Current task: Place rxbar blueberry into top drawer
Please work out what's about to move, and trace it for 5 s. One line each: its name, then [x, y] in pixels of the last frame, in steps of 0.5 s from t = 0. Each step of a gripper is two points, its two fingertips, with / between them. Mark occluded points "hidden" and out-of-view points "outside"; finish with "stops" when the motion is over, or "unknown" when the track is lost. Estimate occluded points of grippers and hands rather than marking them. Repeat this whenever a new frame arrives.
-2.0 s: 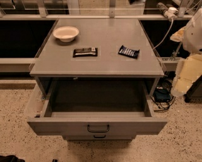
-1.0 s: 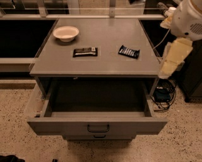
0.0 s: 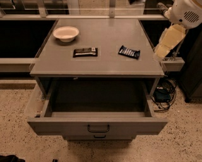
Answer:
robot gripper: [157, 59]/[155, 51] [151, 54]/[151, 48] [140, 51]/[142, 45] [131, 56]/[134, 49] [124, 61]/[128, 52] [119, 65]/[124, 54] [119, 65]/[125, 54] [119, 65]/[125, 54] [120, 64]/[125, 54] [124, 59]/[127, 54] [127, 56]/[128, 53]

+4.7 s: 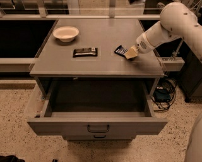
dark blue rxbar blueberry bar: [125, 53] [126, 52] [128, 51] [134, 51] [150, 52] [149, 63] [149, 74] [146, 85] [139, 97] [132, 109] [130, 113]
robot gripper: [126, 57]/[127, 54] [128, 56]/[129, 53] [130, 54]/[131, 51] [136, 54]/[137, 51] [152, 56]/[152, 53] [151, 67]/[151, 64] [149, 78]/[150, 75] [146, 89]/[146, 86] [139, 100]/[139, 97] [131, 111]/[132, 108] [130, 114]/[130, 112]

